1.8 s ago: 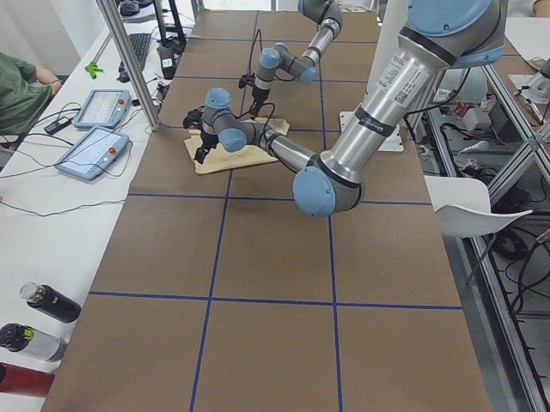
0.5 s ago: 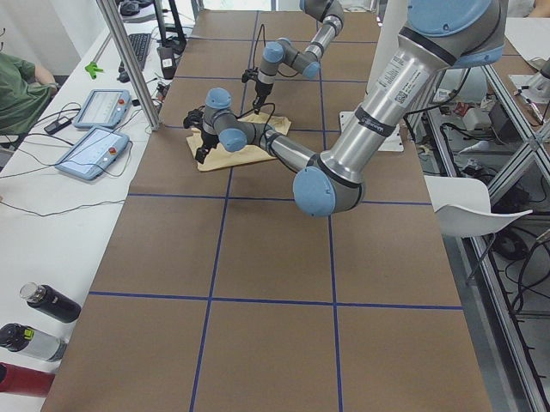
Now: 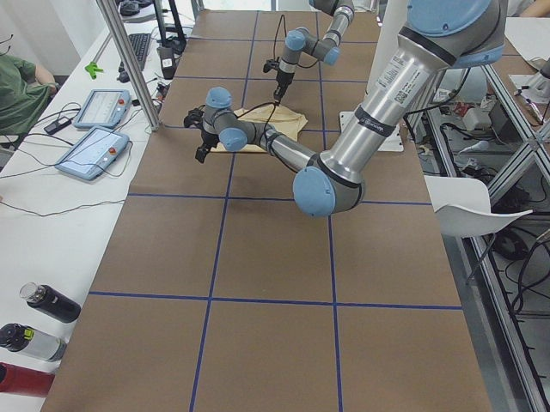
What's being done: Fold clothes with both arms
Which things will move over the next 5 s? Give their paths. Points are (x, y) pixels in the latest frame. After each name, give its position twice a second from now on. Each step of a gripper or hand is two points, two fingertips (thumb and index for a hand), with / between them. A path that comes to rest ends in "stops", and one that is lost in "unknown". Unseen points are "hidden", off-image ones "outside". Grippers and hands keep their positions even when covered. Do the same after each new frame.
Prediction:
human hand on the left: outside (14, 73)/(17, 76) (25, 82)/(29, 86) (32, 83)/(37, 87) (38, 82)/(44, 86) (42, 81)/(48, 85) stops
human hand on the right: (51, 85)/(54, 91) (51, 84)/(54, 90) (38, 84)/(35, 88) (38, 83)/(37, 88) (42, 82)/(43, 88) stops
robot's left gripper: (201, 162)/(214, 148) (202, 161)/(214, 147) (205, 161)/(218, 147) (206, 161)/(219, 147) (207, 161)/(219, 147) (207, 161)/(219, 147) (207, 161)/(219, 147) (221, 155)/(231, 140) (268, 145)/(272, 128) (287, 150)/(288, 134) (288, 147)/(288, 142)
robot's right gripper: (277, 105)/(277, 105) (267, 105)/(272, 98) (256, 117)/(262, 106) (257, 122)/(261, 109) (260, 119)/(261, 105) (266, 100)/(265, 85) (267, 93)/(266, 79) (262, 95)/(265, 85) (266, 88)/(271, 81) stops

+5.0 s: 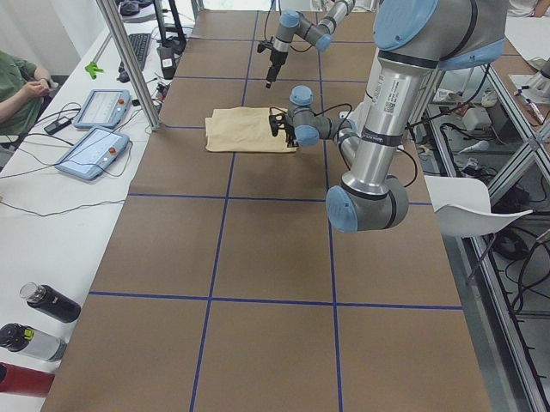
robot's right gripper: (268, 88)/(273, 81) (268, 88)/(273, 82) (268, 88)/(273, 82) (268, 88)/(273, 82) (268, 88)/(273, 82) (269, 89)/(273, 82) (271, 92)/(276, 85) (276, 100)/(285, 93) (290, 110)/(300, 103) (297, 115)/(307, 109) (297, 117)/(306, 112)

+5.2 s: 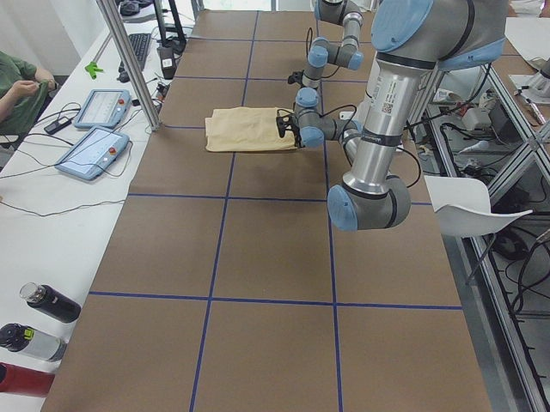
pale yellow garment: (255, 130) (255, 130) (258, 128) (264, 125) (270, 122) (271, 122) (269, 124) (266, 124) (262, 124) stops
human hand on the left: (33, 82)/(40, 85) (26, 75)/(32, 79) (20, 71)/(26, 74) (17, 69)/(23, 72) (14, 67)/(20, 69) (12, 61)/(14, 62) (12, 54)/(7, 52) (10, 50)/(3, 46) (7, 49)/(2, 45) (3, 48)/(0, 43) (3, 53)/(2, 51)
human hand on the right: (46, 82)/(46, 89) (37, 76)/(35, 82) (31, 70)/(26, 75) (28, 66)/(23, 70) (26, 62)/(20, 65) outside outside outside outside outside outside
robot's left gripper: (296, 146)/(296, 145) (296, 145)/(296, 145) (296, 145)/(296, 145) (297, 143)/(296, 142) (305, 125)/(305, 125) (310, 115)/(310, 114) (283, 121)/(283, 121) (262, 124)/(262, 124) (250, 126)/(250, 125) (243, 132)/(243, 131) (238, 136)/(239, 131)
robot's right gripper: (297, 118)/(304, 114) (296, 121)/(302, 117) (299, 116)/(299, 116) (299, 114)/(299, 114) (311, 98)/(312, 97) (312, 87)/(312, 86) (287, 95)/(288, 95) (269, 97)/(269, 97) (256, 99)/(257, 99) (248, 101)/(249, 101) (239, 101)/(245, 98)

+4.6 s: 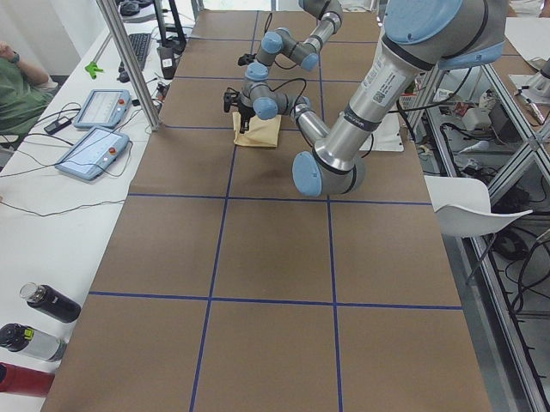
human hand on the left: (3, 47)/(0, 43) (3, 54)/(2, 54) (3, 61)/(5, 65) (17, 72)/(21, 76) (33, 82)/(40, 87) (33, 82)/(40, 87) (33, 82)/(40, 87) (34, 82)/(41, 87) stops
human hand on the right: outside outside (58, 83)/(56, 91) (48, 83)/(46, 90) (42, 82)/(43, 89) stops
robot's left gripper: (242, 133)/(242, 132) (235, 137)/(237, 128) (226, 148)/(232, 133) (221, 153)/(229, 137) (204, 171)/(217, 155) (189, 214)/(205, 196) (195, 263)/(210, 239) (214, 292)/(230, 265) (236, 314)/(249, 284) (247, 314)/(259, 284) (262, 305)/(274, 277)
robot's right gripper: (247, 101)/(247, 101) (237, 101)/(246, 96) (246, 110)/(256, 102) (247, 100)/(254, 89) (242, 62)/(246, 52) (250, 31)/(250, 22) (265, 14)/(264, 6) (278, 8)/(277, 0) stops

